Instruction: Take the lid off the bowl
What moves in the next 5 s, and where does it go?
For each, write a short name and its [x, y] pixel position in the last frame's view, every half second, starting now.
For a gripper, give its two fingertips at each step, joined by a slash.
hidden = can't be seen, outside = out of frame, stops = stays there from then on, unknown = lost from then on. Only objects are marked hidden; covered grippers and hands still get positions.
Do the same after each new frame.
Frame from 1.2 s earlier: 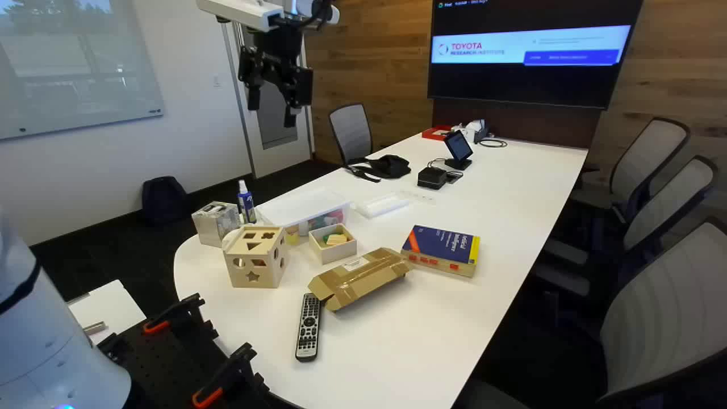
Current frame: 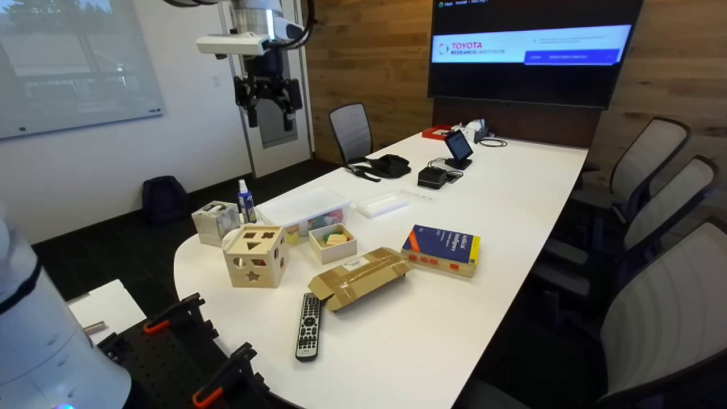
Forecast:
gripper: [289, 131]/[256, 127] [288, 149]/[258, 153] [286, 169]/[259, 176] [274, 189]/[247, 195] [269, 201]/[244, 208] [272, 206]/[250, 216] [276, 207]/[256, 219] [279, 207]/[259, 220] [279, 209]/[259, 222] [279, 211]/[261, 223] [276, 212]/[266, 219]

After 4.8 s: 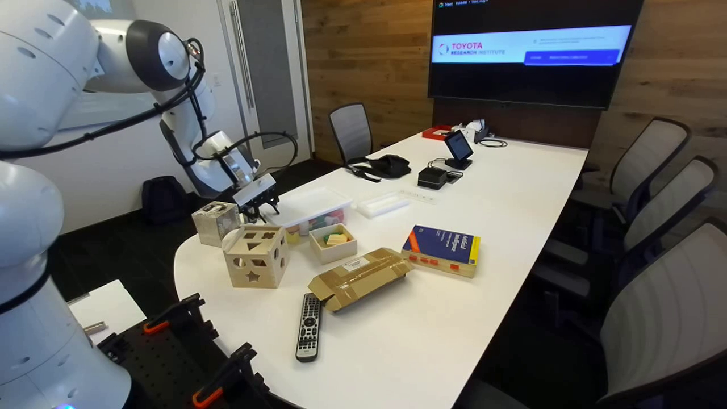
translucent white plastic lid: [303, 204] [306, 204] [309, 203] [310, 202] [312, 200] [318, 193] [328, 186] [341, 186] [358, 194] [363, 198] [363, 198]
clear plastic container of toys: [306, 217] [308, 216] [310, 216] [311, 215] [313, 214] [318, 214] [325, 212] stops
gripper: [277, 212]/[265, 221] [275, 211]/[267, 216] [275, 211]/[267, 215] [275, 209]/[267, 214] [276, 204]/[269, 208] [284, 191]/[277, 195] [295, 176]/[289, 181] [301, 170]/[295, 175] [310, 168]/[306, 172] [322, 174]/[319, 177] [335, 174]/[325, 178]

